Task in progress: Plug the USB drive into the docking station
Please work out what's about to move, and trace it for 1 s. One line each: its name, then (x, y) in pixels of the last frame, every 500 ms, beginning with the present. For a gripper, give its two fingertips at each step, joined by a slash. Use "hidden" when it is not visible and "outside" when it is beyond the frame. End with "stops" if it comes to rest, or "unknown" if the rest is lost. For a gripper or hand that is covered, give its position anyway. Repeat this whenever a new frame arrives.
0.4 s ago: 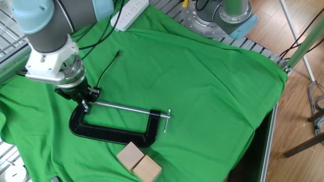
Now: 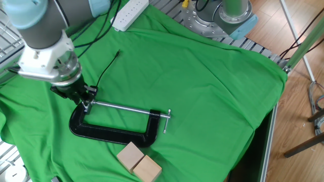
gripper: (88, 103)/(78, 102) (83, 98)/(74, 97) (74, 92)/(73, 91)

